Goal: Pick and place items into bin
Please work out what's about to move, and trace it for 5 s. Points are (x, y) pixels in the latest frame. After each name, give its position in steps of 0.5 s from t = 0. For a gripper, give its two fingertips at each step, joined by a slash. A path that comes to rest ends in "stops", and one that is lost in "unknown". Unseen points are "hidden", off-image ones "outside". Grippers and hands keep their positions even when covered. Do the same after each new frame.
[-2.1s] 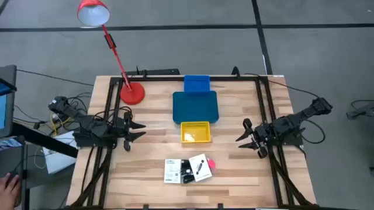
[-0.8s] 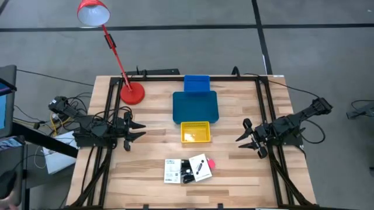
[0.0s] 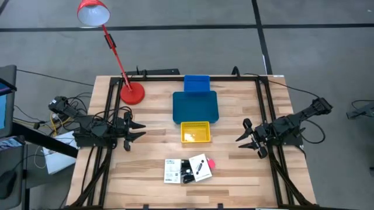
robot's left gripper: (146, 127)/(146, 132) (146, 127)/(146, 132) (146, 127)/(146, 132) (146, 127)/(146, 132) (145, 133)/(144, 139) (154, 144)/(152, 150) (164, 151)/(163, 157) (165, 160)/(164, 166) (166, 156)/(166, 162) (167, 154)/(166, 160) (165, 153)/(165, 159)

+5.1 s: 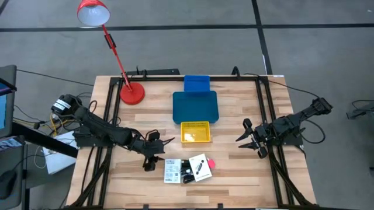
robot's left gripper: (165, 154)/(164, 160) (166, 155)/(164, 160) (168, 157)/(166, 162) (170, 155)/(168, 160) (170, 153)/(168, 159) (171, 153)/(169, 158) (173, 151)/(170, 158) (174, 155)/(172, 162) stops

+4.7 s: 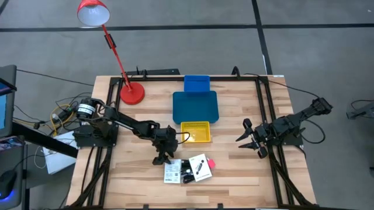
robot's left gripper: (174, 158)/(171, 164) (174, 158)/(171, 164) (174, 158)/(171, 164) (174, 158)/(171, 164) (175, 160)/(172, 165) (173, 162)/(173, 162) (171, 161)/(171, 161) (170, 162)/(170, 162) (170, 160)/(170, 160) (169, 163)/(169, 163) (167, 167)/(165, 172)

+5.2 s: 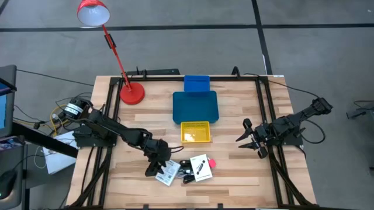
robot's left gripper: (166, 168)/(163, 174) (165, 170)/(163, 177) (158, 157)/(156, 164) (162, 169)/(159, 176) (167, 180)/(165, 187) (167, 177)/(165, 184) (166, 178)/(165, 181) (167, 177)/(167, 177) (168, 183)/(168, 183) (167, 180)/(167, 180) (167, 176)/(167, 176)

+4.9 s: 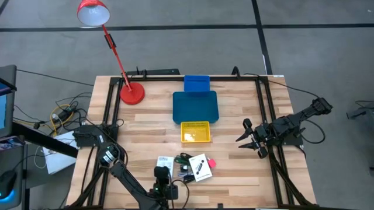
white box with printed label: (165, 169) (165, 168) (165, 168) (165, 168) (165, 168) (164, 168) (163, 166) (162, 163) (168, 161) (180, 150) (186, 136)
robot's left gripper: (167, 176)/(167, 176) (167, 177)/(167, 177) (167, 179)/(167, 182) (165, 172)/(164, 180) (165, 176)/(165, 178) (166, 178)/(166, 178) (164, 177)/(164, 177) (162, 173)/(162, 173) (169, 171)/(169, 171) (180, 160)/(180, 160) (187, 144)/(187, 144)

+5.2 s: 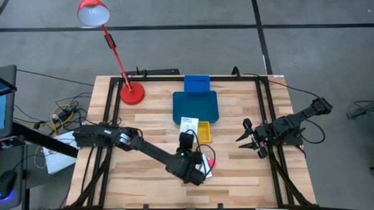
white box with printed label: (188, 130) (192, 125) (195, 124) (196, 125) (196, 128) (196, 130) (196, 132) stops
robot's left gripper: (188, 139)/(188, 139) (191, 135)/(191, 135) (189, 134)/(189, 134) (188, 130)/(188, 130) (188, 131)/(188, 131) (188, 131)/(187, 131) (188, 131)/(187, 131) (185, 139)/(184, 140) (193, 155)/(192, 156) (194, 159)/(194, 160) (176, 156)/(176, 157)

